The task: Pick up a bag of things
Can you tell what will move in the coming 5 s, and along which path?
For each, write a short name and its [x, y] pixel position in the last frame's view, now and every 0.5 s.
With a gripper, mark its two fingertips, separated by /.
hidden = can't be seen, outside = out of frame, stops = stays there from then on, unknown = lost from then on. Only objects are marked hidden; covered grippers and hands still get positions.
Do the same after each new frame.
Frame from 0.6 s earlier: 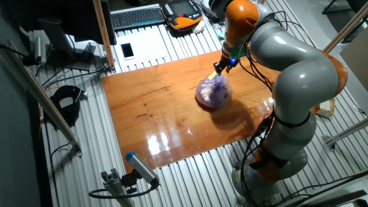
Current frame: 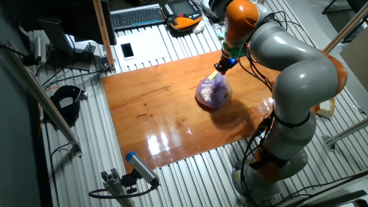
robot gripper: [222, 74]/[224, 74] [222, 74]/[224, 74] [222, 74]/[224, 74] [221, 76]/[225, 75] [219, 79]/[227, 77] [218, 81]/[227, 79] [217, 83]/[227, 81] [217, 86]/[226, 83] stops

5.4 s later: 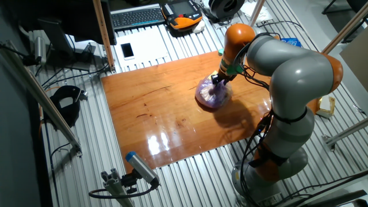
purple plastic bag of things: [214, 91] [214, 91] [214, 92] [214, 92] [213, 92] [212, 91] [216, 89] [214, 84] [215, 83] [216, 81] [217, 80]
robot gripper: [216, 87]/[225, 85] [216, 87]/[224, 85] [217, 87]/[223, 85] [218, 86]/[221, 86] [219, 86]/[221, 85] [219, 85]/[220, 84] [219, 79]/[220, 79] [219, 75]/[221, 75] [220, 74]/[222, 73] stops

